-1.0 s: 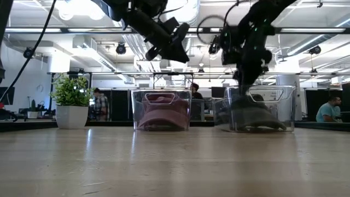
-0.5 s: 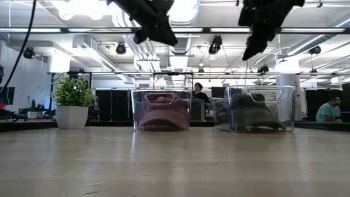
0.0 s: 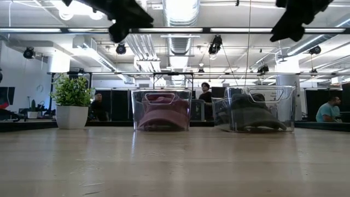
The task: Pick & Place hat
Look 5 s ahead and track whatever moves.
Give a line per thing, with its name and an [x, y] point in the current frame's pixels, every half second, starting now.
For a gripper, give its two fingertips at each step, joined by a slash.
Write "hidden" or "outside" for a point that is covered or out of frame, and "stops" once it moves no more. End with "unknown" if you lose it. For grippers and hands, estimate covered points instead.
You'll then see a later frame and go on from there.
robot's left gripper: [154, 26]/[155, 22] [136, 11]/[134, 6] [120, 23]/[117, 18] [103, 33]/[100, 28] [96, 38]/[95, 32] [77, 13]/[75, 6] outside outside outside [61, 0]/outside [91, 54]/[90, 52]
robot's right gripper: [270, 34]/[268, 41] [290, 3]/[282, 17] [292, 9]/[283, 23] [286, 30]/[278, 44] [285, 39]/[277, 52] [306, 31]/[292, 46] [320, 18]/[302, 34] stops

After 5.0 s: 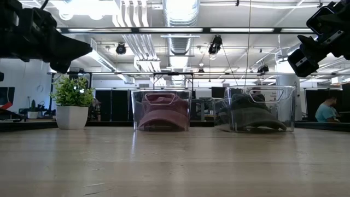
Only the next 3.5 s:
robot's right gripper: [319, 20]/[301, 36] [319, 20]/[301, 36] [319, 20]/[301, 36] [318, 16]/[298, 30] [293, 38]/[281, 45] stops

